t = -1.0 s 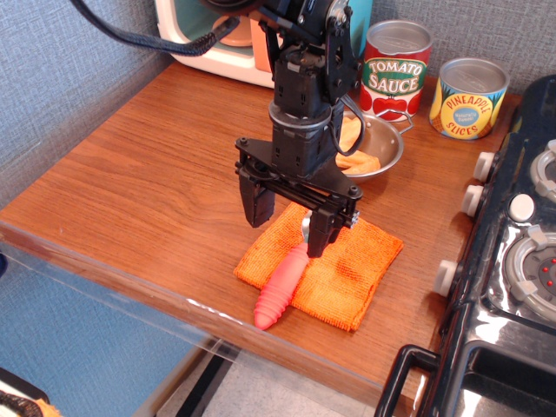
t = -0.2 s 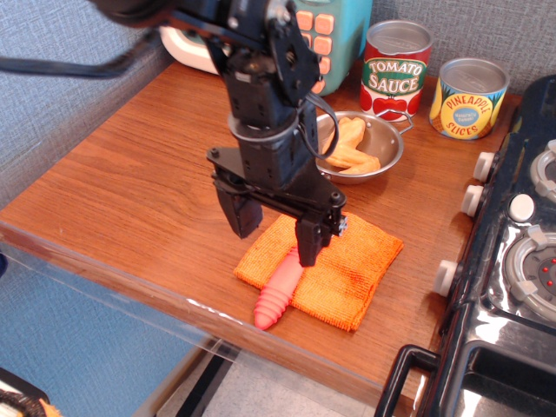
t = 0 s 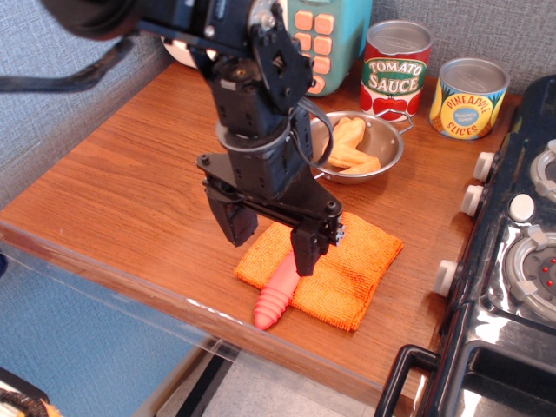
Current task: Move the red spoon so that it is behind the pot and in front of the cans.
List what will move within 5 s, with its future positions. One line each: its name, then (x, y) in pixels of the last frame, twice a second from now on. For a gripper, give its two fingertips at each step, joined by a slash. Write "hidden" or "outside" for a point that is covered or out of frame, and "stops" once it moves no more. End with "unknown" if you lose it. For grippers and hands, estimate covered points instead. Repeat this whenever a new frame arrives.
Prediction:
red-handled spoon: (295, 264) (295, 264) (295, 264) (295, 264) (295, 264) (297, 264) (301, 267) (301, 267) (303, 267) (307, 267) (295, 200)
black robot gripper: (241, 243)/(305, 275) (241, 258)/(303, 288) (241, 274)/(301, 301) (247, 271)/(305, 297) (264, 275)/(307, 295) (269, 274)/(309, 293) (264, 268)/(328, 295) (266, 267)/(328, 295) (271, 278)/(320, 301) (279, 279)/(313, 296) (266, 215)/(301, 227)

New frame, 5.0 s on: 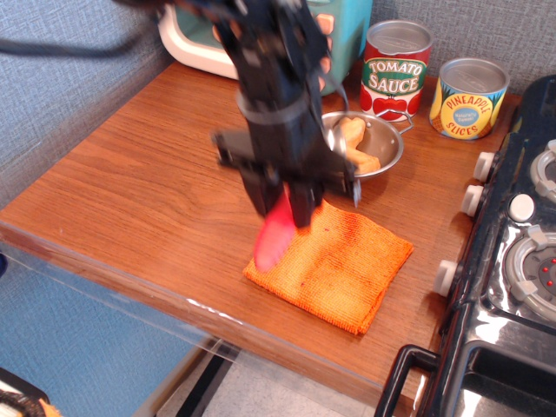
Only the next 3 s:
red-handled spoon: (295, 200) (241, 161) (188, 144) (229, 132) (247, 123) (262, 136) (277, 150)
silver pot: (350, 147) (350, 147) (350, 147) (350, 147) (350, 147) (362, 151) (374, 155)
toy chicken wing: (348, 149) (348, 149) (348, 149) (348, 149) (348, 149) (361, 154) (374, 159)
black robot gripper: (266, 215)/(301, 227) (214, 179)/(244, 190) (162, 157)/(189, 168) (205, 148)/(229, 158) (223, 136)/(247, 145) (252, 122)/(294, 130) (281, 107)/(342, 116)

